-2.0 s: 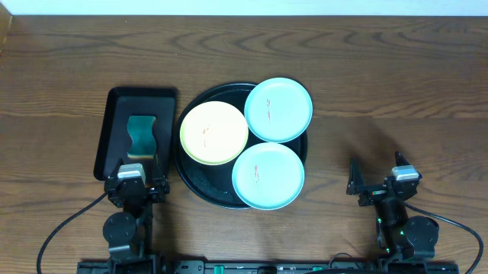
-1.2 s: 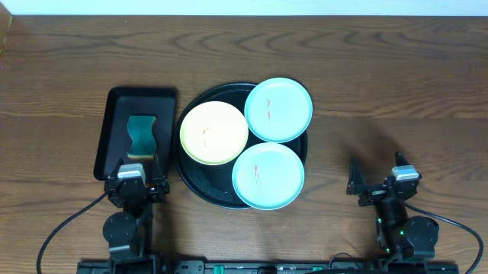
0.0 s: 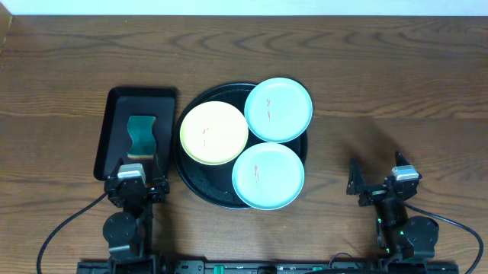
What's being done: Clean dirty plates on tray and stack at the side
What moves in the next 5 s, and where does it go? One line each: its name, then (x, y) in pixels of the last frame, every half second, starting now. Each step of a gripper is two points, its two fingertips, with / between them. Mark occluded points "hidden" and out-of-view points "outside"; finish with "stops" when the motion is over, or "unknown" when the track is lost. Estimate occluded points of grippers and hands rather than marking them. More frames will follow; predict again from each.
robot's left gripper: (123, 160)/(154, 156) (123, 160)/(154, 156) (123, 159)/(155, 156) (129, 150)/(161, 150) (121, 107)/(155, 109) (131, 71)/(161, 71) (138, 90)/(166, 88) (139, 97)/(167, 94) (99, 115)/(127, 98) stops
robot's right gripper: (352, 157)/(394, 152) (352, 157)/(394, 152) (355, 155)/(398, 150) (363, 149)/(407, 143) (375, 137)/(425, 127) (360, 89)/(402, 87) (343, 69)/(380, 69) (305, 83)/(327, 85) (258, 111)/(270, 113) (250, 125)/(257, 126) (247, 136)/(251, 136)

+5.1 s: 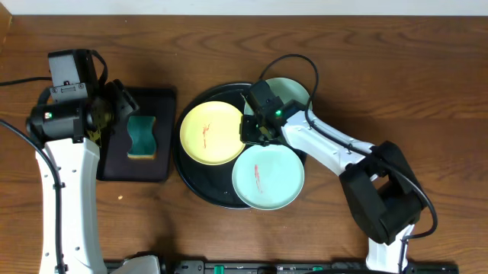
yellow plate: (213, 132) (213, 133) (214, 131) (223, 121) (224, 123) (226, 123) (227, 124) (227, 124) (227, 124) (221, 130) (226, 123)
green and yellow sponge: (142, 137) (142, 137) (142, 137) (142, 137) (142, 137) (142, 137) (142, 137) (148, 104) (184, 104) (205, 114) (223, 128)
robot's left gripper: (97, 116)/(125, 98) (99, 117)/(126, 100) (107, 118)/(135, 102) (146, 114)/(167, 103) (126, 124)/(148, 117) (135, 140)/(147, 137) (140, 138)/(142, 138) (142, 102)/(144, 102) (189, 102)/(191, 102) (206, 113)/(207, 112) (224, 130)/(226, 129)
robot's right gripper: (246, 135)/(250, 135) (246, 137)/(246, 137) (245, 121)/(245, 121) (257, 118)/(257, 118) (258, 118)/(258, 118) (259, 118)/(259, 118) (260, 117)/(260, 117) (260, 118)/(260, 118) (260, 118)/(260, 118) (252, 122)/(252, 122) (258, 114)/(258, 114)

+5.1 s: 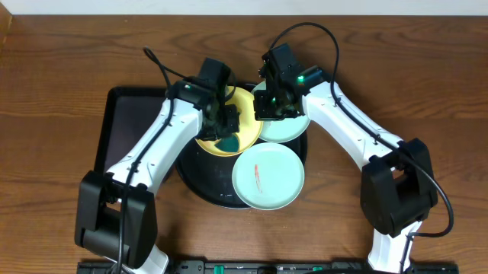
green and yellow sponge: (227, 131) (206, 107) (216, 104) (224, 105) (227, 115) (216, 117) (220, 110) (217, 117) (223, 118) (212, 107) (191, 106)
robot's left gripper: (228, 131)/(230, 131) (198, 105)/(200, 105) (223, 108)/(225, 107) (214, 96)/(216, 96) (230, 116)/(232, 116) (204, 105)/(206, 105) (230, 117)/(232, 117) (207, 107)/(209, 106) (228, 127)/(229, 127) (216, 101)/(218, 101) (184, 105)/(186, 105)
robot's right gripper: (260, 113)/(260, 113) (260, 115)/(260, 115) (259, 116)/(259, 116) (258, 117)/(258, 117) (258, 117)/(258, 117) (258, 117)/(258, 117) (258, 117)/(258, 117) (258, 117)/(258, 117) (258, 117)/(258, 117) (257, 118)/(257, 118) (267, 120)/(267, 120)

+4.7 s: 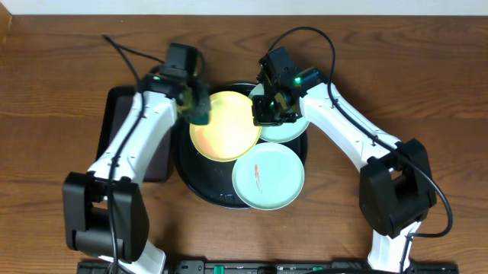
yellow plate: (225, 126) (241, 124) (242, 102) (241, 93) (244, 95) (247, 97) (272, 104) (312, 115) (352, 125) (349, 134) (345, 144)
green and yellow sponge: (198, 104) (186, 107) (179, 107) stops
robot's left gripper: (194, 104)/(196, 104) (183, 107)/(185, 107) (172, 105)/(174, 104) stops
robot's right gripper: (259, 120)/(259, 120) (274, 117)/(274, 117) (279, 95)/(279, 95) (270, 87)/(270, 87) (271, 85)/(271, 85) (268, 96)/(268, 96) (326, 83)/(326, 83) (393, 104)/(393, 104) (389, 133)/(389, 133) (380, 151)/(380, 151) (379, 153)/(379, 153)

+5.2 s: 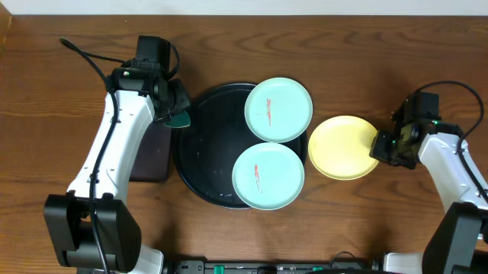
mint green plate: (268, 176) (268, 176) (268, 176) (268, 176) (268, 176) (268, 176) (266, 176) (263, 177) (260, 169) (254, 152) (251, 150)
green and yellow sponge: (176, 106) (176, 106) (176, 106) (176, 108) (175, 114) (175, 119) (176, 123) (178, 123) (177, 121) (181, 117) (188, 117)
robot's left gripper: (172, 106)/(174, 105) (172, 106)/(174, 105) (172, 106)/(174, 105) (172, 106)/(174, 105) (172, 106)/(174, 105) (171, 117)/(173, 116) (175, 123)/(177, 122) (175, 123)/(178, 122) (177, 122)/(179, 121) (176, 116)/(178, 116) (187, 116)/(189, 116)
robot's right gripper: (378, 154)/(378, 154) (376, 156)/(383, 159) (366, 125)/(378, 130) (327, 141)/(337, 143) (306, 157)/(316, 159) (297, 170)/(302, 171) (295, 173)/(299, 174) (298, 173)/(298, 173) (293, 162)/(293, 162) (288, 144)/(288, 144) (280, 140)/(280, 140)

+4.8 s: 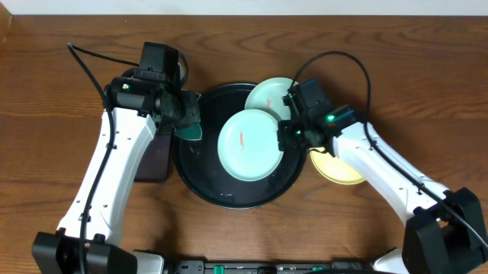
mint green plate: (251, 145) (252, 158) (243, 169) (240, 171) (229, 155) (221, 144) (217, 139) (216, 133) (214, 134) (217, 135) (208, 115)
green and yellow sponge: (188, 117) (188, 117) (188, 117) (188, 116) (193, 122) (203, 133) (207, 135) (215, 131) (204, 124) (215, 126) (201, 110)
robot's left gripper: (187, 115)/(189, 115) (187, 116)/(189, 115) (187, 115)/(189, 115) (187, 114)/(189, 113) (192, 121)/(195, 120) (203, 134)/(205, 133) (204, 136)/(206, 135) (216, 130)/(218, 129) (197, 116)/(199, 116) (215, 124)/(217, 124) (194, 102)/(196, 102)
robot's right gripper: (282, 138)/(282, 138) (284, 151)/(284, 151) (275, 172)/(277, 172) (272, 173)/(272, 173) (260, 150)/(260, 150) (254, 140)/(254, 140) (249, 135)/(249, 135) (248, 130)/(248, 130) stops

